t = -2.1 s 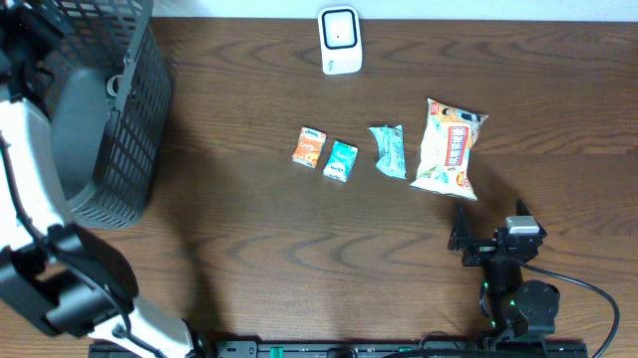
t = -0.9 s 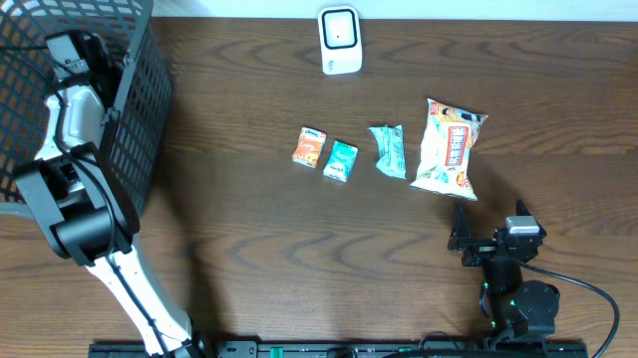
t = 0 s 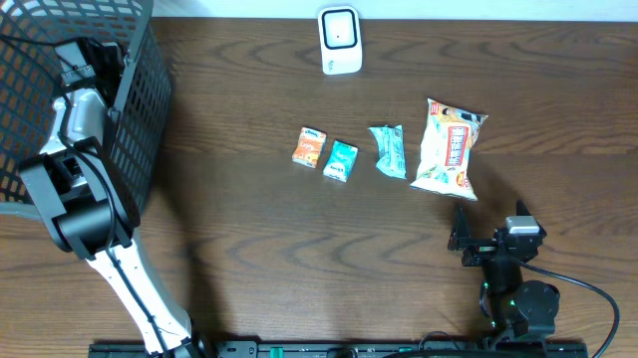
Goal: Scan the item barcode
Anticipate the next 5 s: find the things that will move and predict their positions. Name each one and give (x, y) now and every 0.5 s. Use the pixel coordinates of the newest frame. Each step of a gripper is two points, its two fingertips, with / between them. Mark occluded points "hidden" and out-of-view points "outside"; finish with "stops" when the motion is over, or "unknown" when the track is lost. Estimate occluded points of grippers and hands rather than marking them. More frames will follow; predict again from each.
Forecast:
small dark green square packet: hidden hidden hidden (207, 40) (246, 68) (267, 134) stops
robot's left gripper: (109, 94)/(138, 92) (89, 72)/(117, 68) (12, 6)/outside (157, 44)/(187, 36) (231, 98)/(261, 96) (253, 132)/(279, 132) (253, 133)/(279, 134) (251, 132)/(289, 137) (203, 121)/(260, 129) (148, 222)/(212, 213) (125, 300)/(187, 279)

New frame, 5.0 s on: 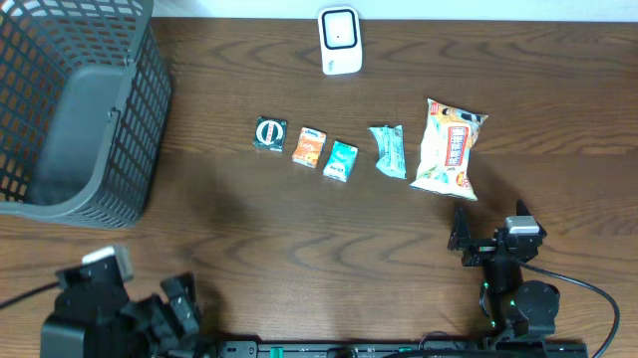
large white snack bag: (449, 149) (449, 149) (449, 149) (449, 149) (449, 149) (449, 149) (449, 149) (451, 150) (461, 158) (457, 174) (454, 175)
robot's right gripper: (458, 203)/(512, 201) (433, 215)/(451, 206) (513, 212)/(534, 180) (494, 89)/(558, 94) (454, 105)/(507, 110) (455, 141)/(455, 141) (469, 143)/(470, 143) (466, 139)/(466, 139) (460, 162)/(460, 162) (466, 166)/(466, 166) (440, 212)/(440, 212)

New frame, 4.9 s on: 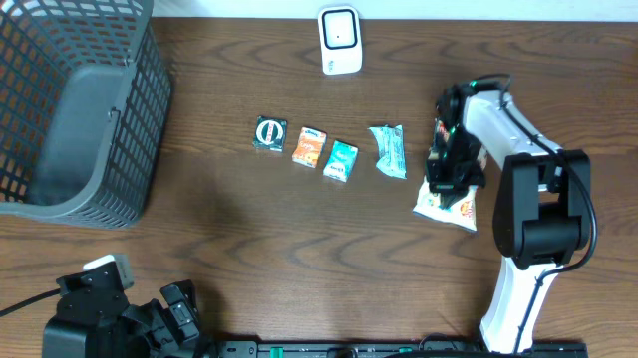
large white snack bag: (454, 175) (454, 175) (455, 175) (454, 182) (454, 182) (455, 168) (441, 144) (441, 147) (444, 159) stops
robot's right gripper: (443, 208)/(443, 208) (453, 164)/(454, 164) (463, 123)/(480, 123) (460, 122)/(470, 123) (478, 138)/(478, 138) (452, 144)/(457, 144) (444, 88)/(449, 89) (447, 162)/(449, 163) (463, 161)/(467, 161) (407, 149)/(454, 144) (415, 167)/(455, 159)

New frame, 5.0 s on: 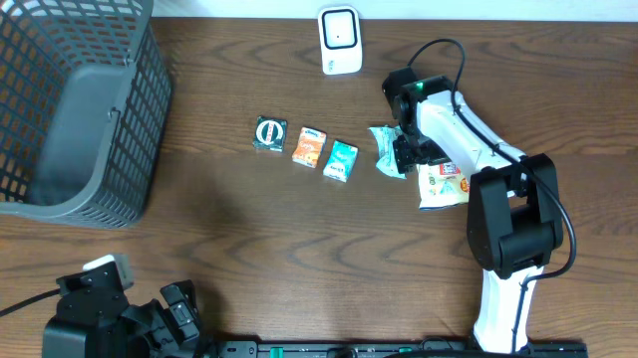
large white snack bag: (444, 159) (445, 157) (451, 147) (408, 124) (452, 154) (464, 170) (462, 170) (458, 171) stops
robot's right gripper: (415, 167)/(455, 159) (423, 169)/(448, 164) (435, 159)/(435, 159) (409, 135)/(409, 135) (458, 155)/(467, 165) (494, 154)/(495, 155) (457, 186)/(461, 186) (459, 134)/(474, 137) (465, 138)/(469, 139) (468, 126)/(491, 134) (477, 150)/(519, 166)

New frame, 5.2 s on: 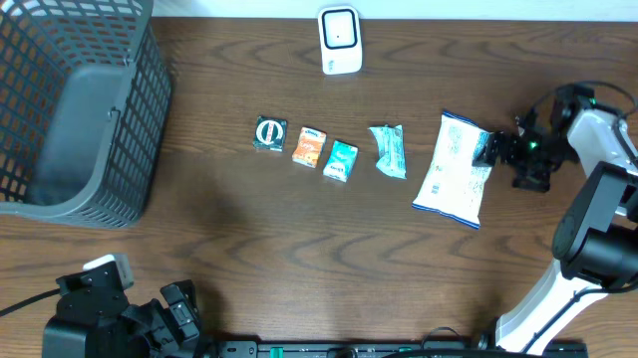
large white snack bag: (457, 170) (455, 169) (439, 158) (426, 132) (422, 160) (429, 210) (431, 212) (428, 226) (420, 247) (403, 256) (379, 221)
robot's right gripper: (475, 162)/(511, 182) (447, 165)/(470, 181) (439, 175)/(439, 175) (441, 133)/(441, 133) (398, 129)/(398, 129) (407, 150)/(426, 145) (412, 168)/(445, 163) (409, 208)/(447, 207) (387, 230)/(421, 221) (390, 252)/(390, 252) (352, 185)/(352, 185)

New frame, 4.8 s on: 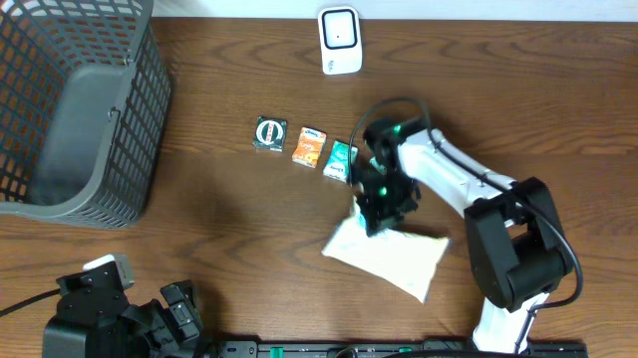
large white snack bag: (387, 251) (368, 177) (364, 175) (361, 174) (359, 173) (359, 174) (360, 175) (381, 179) (381, 182) (385, 197) (369, 204)
robot's right gripper: (368, 233)/(368, 233) (368, 157)/(368, 157) (372, 182)/(409, 185) (368, 200)/(370, 200) (356, 161)/(356, 161) (361, 105)/(361, 105) (360, 113)/(360, 113) (373, 147)/(414, 138) (373, 175)/(406, 159) (381, 199)/(411, 187) (377, 219)/(394, 212)

